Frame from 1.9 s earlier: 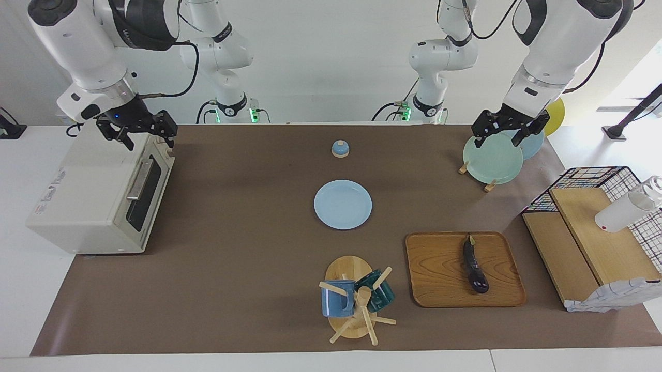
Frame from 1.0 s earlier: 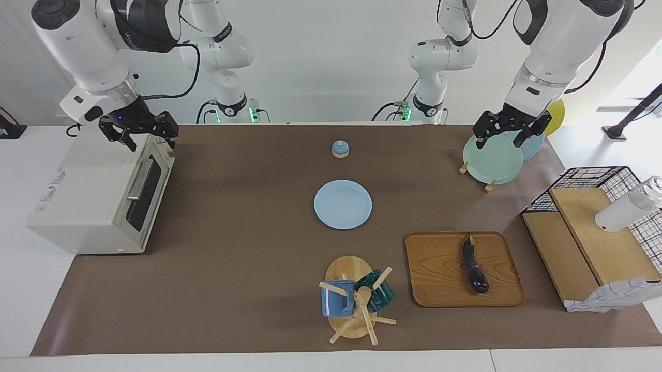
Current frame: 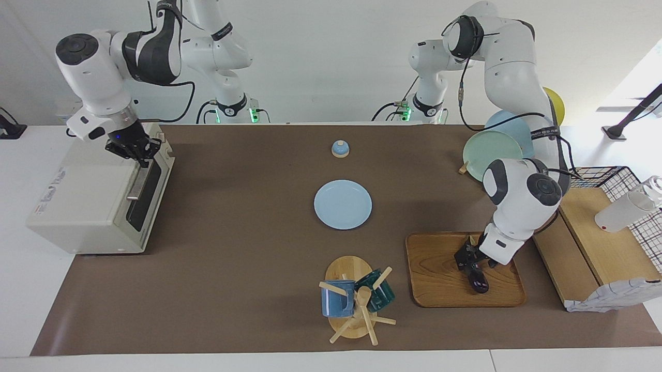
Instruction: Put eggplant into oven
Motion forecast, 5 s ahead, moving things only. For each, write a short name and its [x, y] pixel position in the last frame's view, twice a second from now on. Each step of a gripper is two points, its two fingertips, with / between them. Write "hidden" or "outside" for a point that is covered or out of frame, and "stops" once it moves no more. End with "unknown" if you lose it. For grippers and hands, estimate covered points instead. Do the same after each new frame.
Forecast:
dark purple eggplant: [475, 267] [475, 267] [475, 267] [476, 261] [457, 212] [387, 183] [347, 187] [344, 200] stops
oven door with glass window: [148, 193] [148, 193] [148, 193] [149, 193] [154, 194] [167, 199] [176, 205] [181, 208] stops
robot's left gripper: [464, 269]/[492, 267] [463, 273]/[491, 270] [464, 272]/[483, 271] [469, 267]/[480, 266] [459, 217]/[470, 216] [378, 187]/[389, 187] [338, 193]/[348, 193] [337, 208]/[347, 207] [334, 208]/[353, 208] [396, 205]/[424, 202] [469, 179]/[500, 176]
robot's right gripper: [145, 166]/[145, 166] [145, 170]/[145, 170] [146, 171]/[146, 171] [152, 172]/[152, 172] [170, 178]/[170, 178] [194, 195]/[194, 195] [207, 210]/[207, 210] [211, 214]/[212, 214] [239, 211]/[241, 211] [255, 203]/[282, 199] [332, 188]/[362, 187]

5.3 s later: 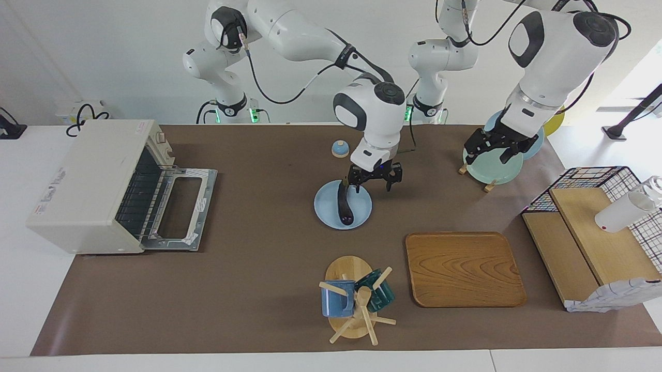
dark purple eggplant: [344, 204] [344, 204] [344, 204] [335, 205] [280, 205] [209, 200] [152, 200] [134, 207] [137, 206] stops
light blue plate: [342, 205] [342, 205] [342, 205] [334, 206] [282, 204] [215, 197] [165, 197] [146, 201] stops
robot's left gripper: [471, 162]/[502, 160] [466, 156]/[499, 155] [466, 152]/[500, 151] [470, 151]/[504, 151] stops
robot's right gripper: [359, 192]/[387, 191] [365, 205]/[383, 203] [366, 206]/[373, 206] [364, 204]/[365, 203] [315, 200]/[315, 200] [238, 193]/[239, 193] [192, 187]/[193, 187] [172, 192]/[173, 192] [172, 193]/[174, 193] [173, 196]/[188, 192] [208, 206]/[208, 206]

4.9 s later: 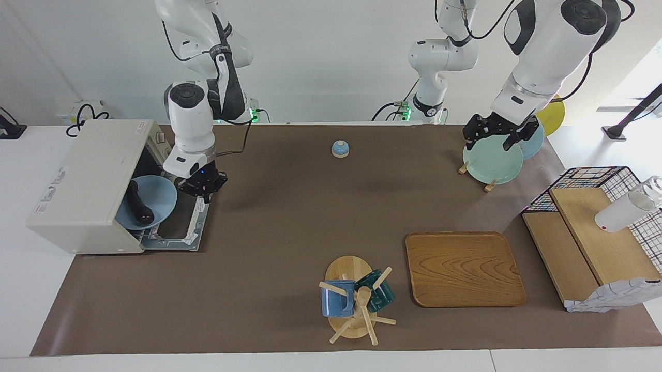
light blue plate: [145, 203] [145, 203] [145, 203] [140, 201] [131, 200] [124, 200] stops
oven door with glass window: [181, 208] [181, 208] [181, 208] [176, 204] [163, 199] [151, 194] stops
robot's right gripper: [206, 202]/[206, 202] [211, 212]/[211, 212] [211, 214]/[211, 214] [207, 209]/[208, 209] [169, 197]/[169, 197] [142, 176]/[142, 176] [144, 154]/[152, 153] [140, 153]/[177, 148] stops

